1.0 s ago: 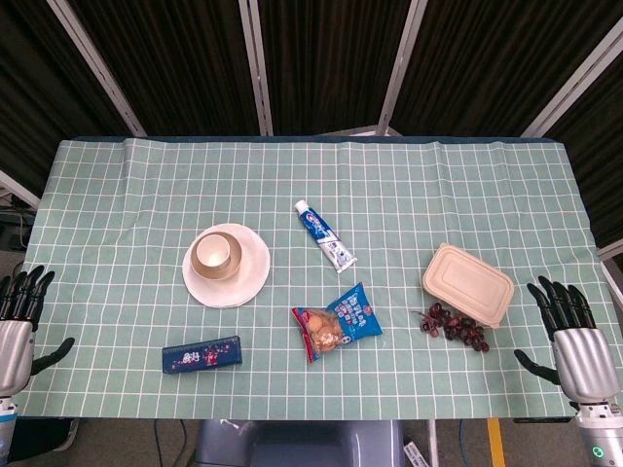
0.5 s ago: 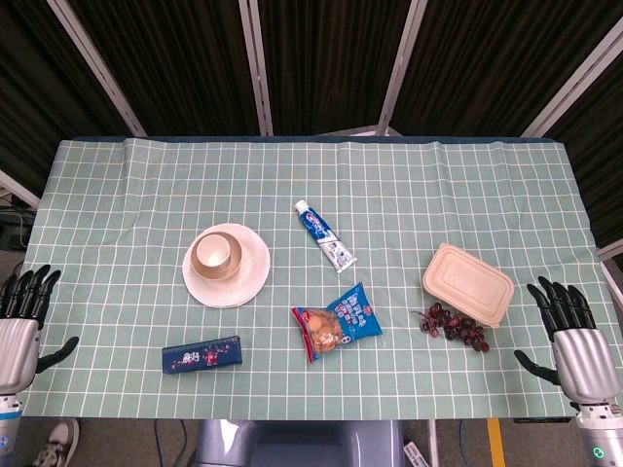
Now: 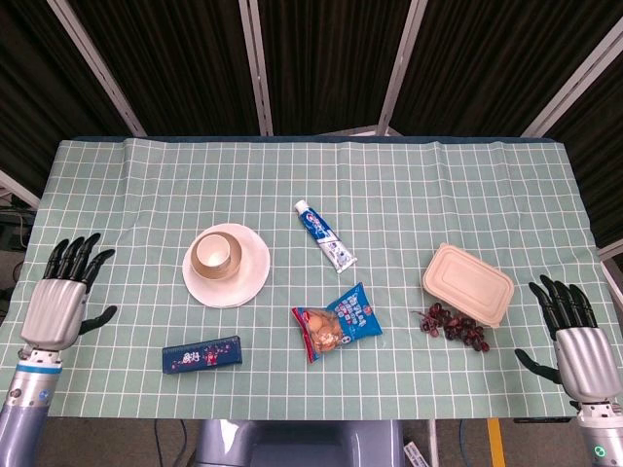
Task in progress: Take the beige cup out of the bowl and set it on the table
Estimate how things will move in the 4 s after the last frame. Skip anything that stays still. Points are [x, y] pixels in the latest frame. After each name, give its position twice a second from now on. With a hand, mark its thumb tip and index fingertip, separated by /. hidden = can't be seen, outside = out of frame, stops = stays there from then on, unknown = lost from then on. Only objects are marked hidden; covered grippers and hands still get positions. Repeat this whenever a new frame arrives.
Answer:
beige cup: [214, 252] [214, 252] [214, 252] [215, 252] [204, 246] [155, 289] [143, 308] [143, 300] [144, 292]
left robot hand: [116, 307]/[114, 251] [172, 276]/[179, 247] [199, 269]/[204, 250] [210, 269]/[211, 261] [195, 270]/[197, 262] [143, 310]/[146, 304] [133, 327]/[135, 321] [133, 321]/[137, 308] [133, 319]/[146, 278]
right robot hand: [517, 350]/[531, 283] [519, 348]/[535, 281] [523, 346]/[543, 279] [527, 345]/[546, 277] [525, 346]/[543, 278] [518, 350]/[533, 282] stops

